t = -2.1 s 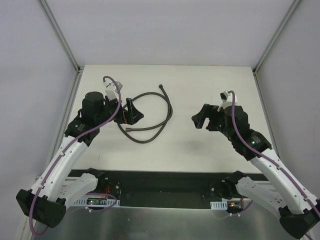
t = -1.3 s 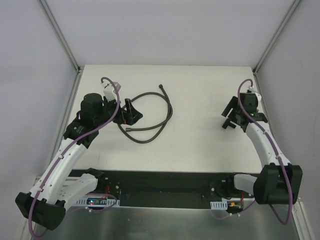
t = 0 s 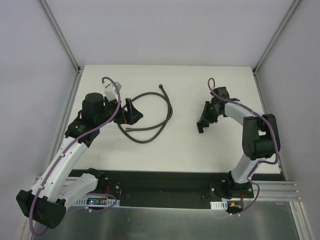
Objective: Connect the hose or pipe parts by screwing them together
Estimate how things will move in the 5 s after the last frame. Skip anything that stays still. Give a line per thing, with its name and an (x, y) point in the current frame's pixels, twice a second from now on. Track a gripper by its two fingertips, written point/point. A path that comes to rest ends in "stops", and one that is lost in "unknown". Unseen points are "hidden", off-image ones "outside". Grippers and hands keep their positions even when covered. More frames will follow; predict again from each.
black T-shaped fitting: (202, 127) (179, 134) stops
robot's left gripper: (129, 111)/(143, 114) (129, 112)/(143, 114) (115, 122)/(125, 114) (122, 123)/(129, 119) (127, 129)/(134, 127) (133, 127)/(133, 127) (121, 120)/(130, 117) (104, 124)/(119, 115) (108, 130)/(121, 120) stops
robot's right gripper: (199, 122)/(201, 123) (180, 121)/(185, 123) (182, 126)/(189, 125) (180, 123)/(187, 121) (181, 124)/(187, 122) (172, 126)/(178, 122) (153, 125)/(156, 116) (142, 139)/(142, 130) (142, 143)/(142, 136) (139, 139)/(141, 132) (139, 136)/(140, 129)

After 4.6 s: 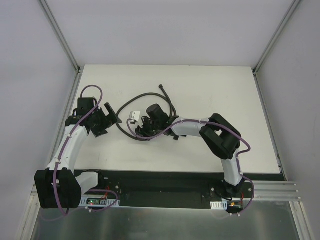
black T-shaped fitting: (179, 134) (179, 134) (179, 134) (179, 134) (179, 134) (179, 134) (179, 134) (179, 134) (179, 134) (172, 136) (158, 140)
robot's left gripper: (108, 130)/(121, 121) (108, 130)/(122, 121) (109, 131)/(122, 121) (113, 130)/(125, 121) (123, 129)/(135, 123) (152, 127)/(163, 125) (169, 129)/(181, 130) (170, 132)/(180, 133) (170, 134)/(180, 135) (172, 137)/(173, 138) (154, 140)/(156, 140)
robot's right gripper: (139, 138)/(140, 130) (139, 137)/(141, 130) (138, 139)/(139, 131) (137, 136)/(138, 134) (148, 104)/(150, 101) (187, 93)/(190, 91) (199, 100)/(201, 99) (200, 100)/(203, 100) (200, 100)/(203, 100) (199, 103)/(202, 102) (186, 118)/(188, 117)

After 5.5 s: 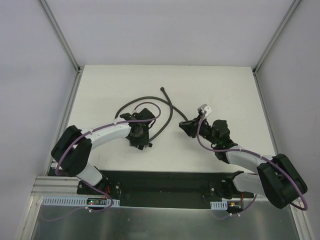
black T-shaped fitting: (144, 145) (145, 149) (144, 149) (143, 145) (141, 125) (137, 114) (140, 116) (140, 118) stops
robot's left gripper: (139, 146)/(146, 146) (138, 144)/(148, 143) (138, 152)/(147, 151) (142, 154)/(143, 154) (135, 125)/(138, 125) (132, 116)/(135, 117) (135, 119)/(138, 120) (135, 121)/(138, 122) (136, 122)/(139, 123) stops
robot's right gripper: (180, 124)/(182, 123) (178, 126)/(179, 124) (177, 126)/(179, 125) (172, 129)/(174, 127) (162, 130)/(164, 127) (155, 120)/(156, 117) (150, 117)/(150, 115) (148, 120)/(149, 117) (148, 121)/(148, 118) stops

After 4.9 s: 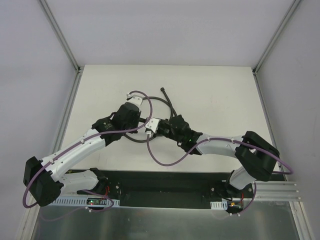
black T-shaped fitting: (141, 120) (143, 120) (146, 119) (149, 119) (151, 120) (151, 121) (151, 121) (152, 123) (152, 125) (155, 126) (157, 126)
robot's left gripper: (135, 124)/(138, 125) (140, 123)/(142, 124) (143, 122)/(145, 123) (145, 121)/(148, 122) (146, 121)/(149, 123) (147, 123)/(149, 125) (147, 125)/(149, 126) (147, 128)/(150, 129) (147, 129)/(150, 130) (150, 130)/(153, 132) (153, 128)/(155, 129)
robot's right gripper: (146, 123)/(147, 120) (150, 124)/(151, 121) (153, 124)/(154, 121) (156, 123)/(157, 121) (157, 124)/(158, 123) (158, 126)/(159, 123) (158, 125)/(159, 122) (159, 127)/(159, 124) (158, 129)/(159, 126) (160, 132)/(161, 129) (163, 131)/(164, 129)

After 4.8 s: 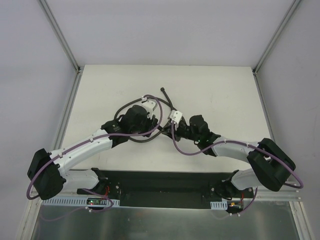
black T-shaped fitting: (157, 126) (157, 125) (157, 124) (157, 125) (155, 125) (154, 125) (155, 126) (152, 126) (150, 126) stops
robot's left gripper: (152, 128)/(155, 129) (153, 128)/(155, 129) (154, 128)/(156, 129) (153, 130)/(156, 131) (151, 129)/(154, 131) (151, 127)/(153, 130) (150, 128)/(152, 130) (144, 126)/(147, 127) (144, 130)/(147, 131) stops
robot's right gripper: (162, 131)/(163, 129) (163, 130)/(164, 128) (164, 129)/(166, 127) (164, 128)/(165, 126) (163, 129)/(163, 127) (162, 129)/(162, 128) (163, 127)/(164, 125) (163, 136)/(168, 128) (159, 136)/(165, 123) (155, 137)/(159, 126) (154, 134)/(156, 129)

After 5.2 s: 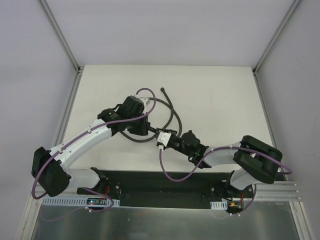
black T-shaped fitting: (150, 128) (150, 129) (153, 127) (154, 128) (153, 121) (149, 121) (150, 124) (150, 125) (151, 125) (153, 123) (153, 127)
robot's left gripper: (145, 132)/(148, 133) (145, 134)/(148, 134) (149, 131)/(151, 132) (150, 131)/(151, 133) (149, 124)/(151, 125) (143, 125)/(146, 126) (145, 128)/(148, 128) (145, 130)/(148, 130) (146, 130)/(149, 131) (150, 125)/(152, 128) (152, 121)/(158, 133)
robot's right gripper: (154, 134)/(156, 129) (154, 134)/(155, 131) (157, 132)/(158, 130) (158, 134)/(158, 131) (160, 132)/(167, 119) (161, 133)/(166, 121) (157, 133)/(161, 125) (157, 129)/(158, 127) (157, 131)/(158, 128) stops

